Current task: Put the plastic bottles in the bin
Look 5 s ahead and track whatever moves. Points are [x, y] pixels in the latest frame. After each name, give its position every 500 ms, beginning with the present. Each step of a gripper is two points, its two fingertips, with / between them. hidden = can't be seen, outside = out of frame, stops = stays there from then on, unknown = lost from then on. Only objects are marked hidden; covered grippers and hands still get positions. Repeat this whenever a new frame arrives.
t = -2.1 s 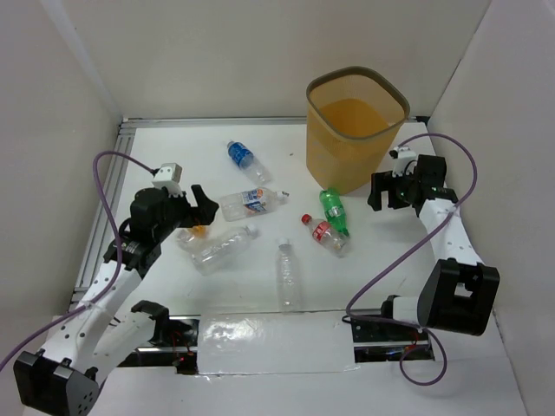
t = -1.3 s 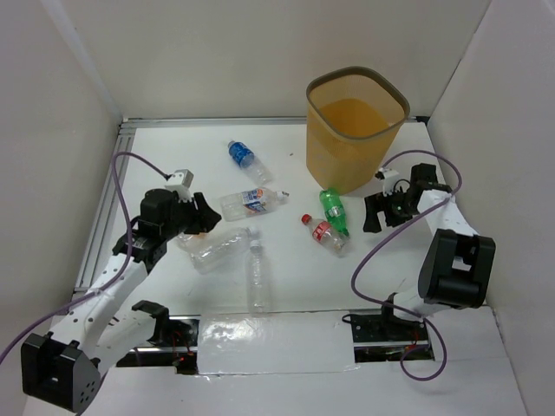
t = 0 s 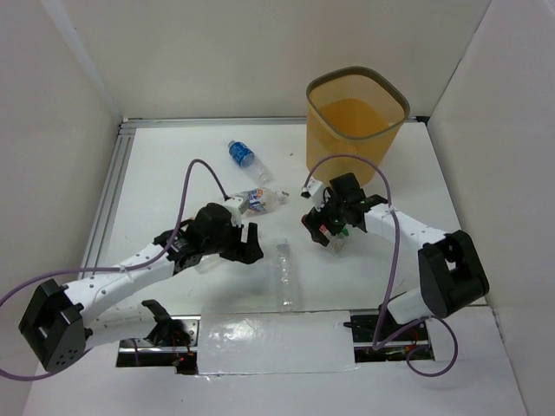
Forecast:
red-capped cola bottle: [326, 235] [324, 235] [302, 186] [307, 118] [346, 106] [348, 144] [347, 154] stops
clear unlabelled bottle: [285, 276] [294, 274] [286, 276] [277, 276] [274, 278] [267, 278] [276, 249] [304, 179] [323, 95] [340, 79] [351, 100]
robot's left gripper: [241, 248]/[263, 254] [250, 256]/[271, 263] [270, 255]/[290, 265] [270, 254]/[291, 265] [262, 253]/[285, 264] [259, 259]/[281, 270] [268, 259]/[285, 269] [304, 155]/[325, 163] [317, 73]/[336, 76] [334, 67]/[348, 64] [338, 76]/[357, 73]
robot's right gripper: [314, 239]/[328, 219] [321, 241]/[328, 232] [298, 194]/[304, 180] [304, 122]/[316, 108] [335, 113]/[360, 97] [351, 114]/[368, 101] [363, 144]/[372, 131] [361, 208]/[362, 208] [360, 229]/[360, 228] [358, 229]/[358, 229] [355, 235]/[361, 226]

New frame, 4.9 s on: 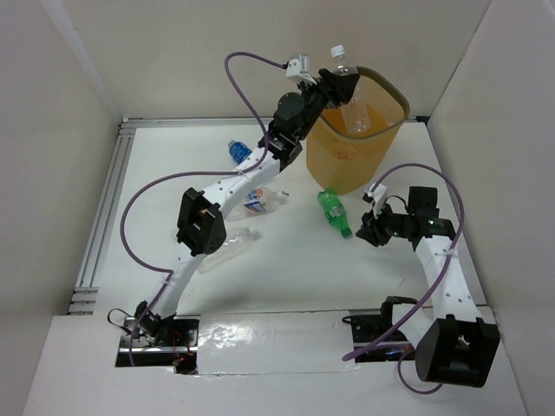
clear unlabelled bottle: [351, 91] [352, 146] [354, 139] hidden hidden hidden hidden hidden hidden hidden hidden
green bottle: [334, 211] [334, 211] [334, 211] [333, 211] [327, 210] [308, 197] [300, 145] [345, 89] [352, 131] [355, 131] [364, 134]
clear bottle with blue-white cap: [223, 248] [223, 248] [223, 248] [223, 248] hidden hidden [223, 248] hidden hidden [229, 249] [245, 239]
robot's left gripper: [340, 76]/[356, 74] [334, 79]/[359, 78] [296, 98]/[326, 107] [244, 199]/[272, 211] [231, 220]/[259, 233] [225, 225]/[252, 241] [223, 228]/[250, 245] [223, 232]/[247, 249] [221, 228]/[244, 245] [228, 233]/[244, 246] [253, 224]/[267, 237]
robot's right gripper: [356, 234]/[361, 227] [348, 238]/[360, 221] [332, 231]/[348, 216] [331, 227]/[349, 214] [330, 227]/[340, 219] [316, 222]/[322, 213] [306, 164]/[312, 152] [342, 112]/[354, 104] [351, 125]/[377, 111] [346, 149]/[369, 131] [353, 154]/[366, 141]

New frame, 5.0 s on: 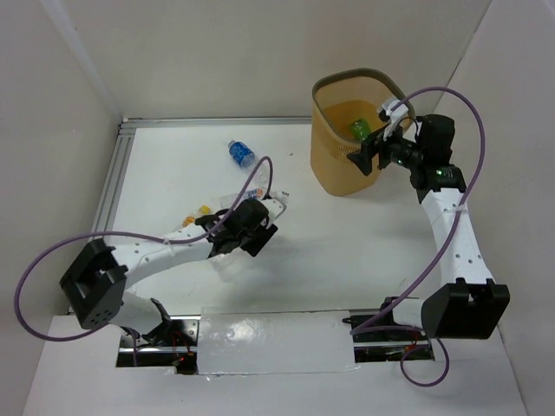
green bottle: [362, 133] [384, 144] [390, 147] stops
clear bottle with blue-white cap: [240, 246] [293, 174] [330, 98] [355, 74] [356, 84] [367, 123] [382, 151] stops
orange mesh bin: [359, 131] [377, 134] stops
robot's left gripper: [246, 230]/[260, 243] [296, 158]/[311, 174] [327, 87]/[343, 97] [348, 61]/[358, 60] [347, 73]/[357, 71] [353, 90]/[371, 89] [342, 87]/[364, 91] [237, 121]/[265, 124] [174, 202]/[204, 197] [166, 216]/[196, 209] [172, 220]/[202, 216]
robot's right gripper: [349, 155]/[367, 137] [358, 180]/[358, 180] [350, 198]/[366, 178] [348, 227]/[362, 207] [346, 231]/[363, 207] [346, 232]/[362, 209] [342, 233]/[356, 207] [307, 247]/[304, 218] [271, 220]/[271, 192] [256, 211]/[257, 184] [255, 216]/[252, 199]

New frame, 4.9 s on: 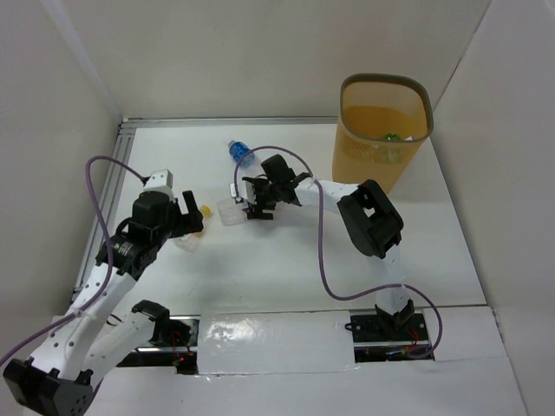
wide bottle with blue-orange label: [250, 207] [261, 165] [287, 110] [344, 68] [367, 127] [376, 132] stops
yellow-capped orange-label bottle: [193, 227] [193, 227] [193, 227] [193, 227] [193, 227] [196, 223] [265, 146] [324, 105] [360, 91] [365, 95] [366, 117]
robot's left gripper: [171, 219]/[200, 214] [176, 219]/[206, 218] [177, 216]/[206, 218] [177, 216]/[205, 220] [177, 220]/[204, 224] [184, 223]/[203, 226] [245, 151]/[263, 159] [328, 95]/[337, 101] [362, 89]/[371, 93] [361, 99]/[375, 101] [356, 98]/[376, 100]
robot's right gripper: [253, 217]/[250, 195] [267, 205]/[266, 189] [287, 111]/[294, 94] [337, 79]/[352, 67] [357, 109]/[379, 95] [371, 111]/[392, 92] [385, 116]/[398, 105] [392, 116]/[392, 115] [387, 130]/[388, 129] [385, 138]/[386, 136] [381, 143]/[385, 139]

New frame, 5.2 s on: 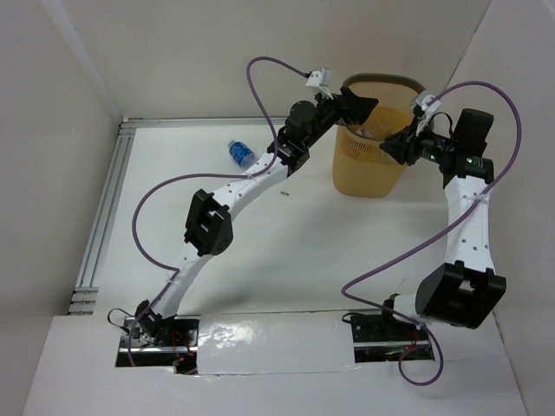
blue-label water bottle: [248, 162] [248, 162] [248, 162] [248, 162] [248, 160] [248, 159] [256, 106] [304, 83] [357, 128] [364, 135] [363, 135]
robot's left gripper: [356, 98]/[376, 100] [338, 84]/[363, 90] [234, 148]/[260, 151] [189, 206]/[215, 205] [187, 223]/[213, 221] [191, 226]/[216, 223] [202, 226]/[226, 224] [215, 223]/[238, 222] [226, 221]/[250, 223] [231, 215]/[254, 219] [232, 205]/[256, 211]
robot's right gripper: [380, 145]/[385, 139] [369, 156]/[385, 129] [285, 172]/[289, 149] [253, 174]/[267, 158] [247, 181]/[264, 167] [251, 183]/[263, 172] [259, 147]/[268, 131] [349, 94]/[367, 79] [380, 126]/[404, 111] [378, 112]/[405, 97] [381, 136]/[416, 121]

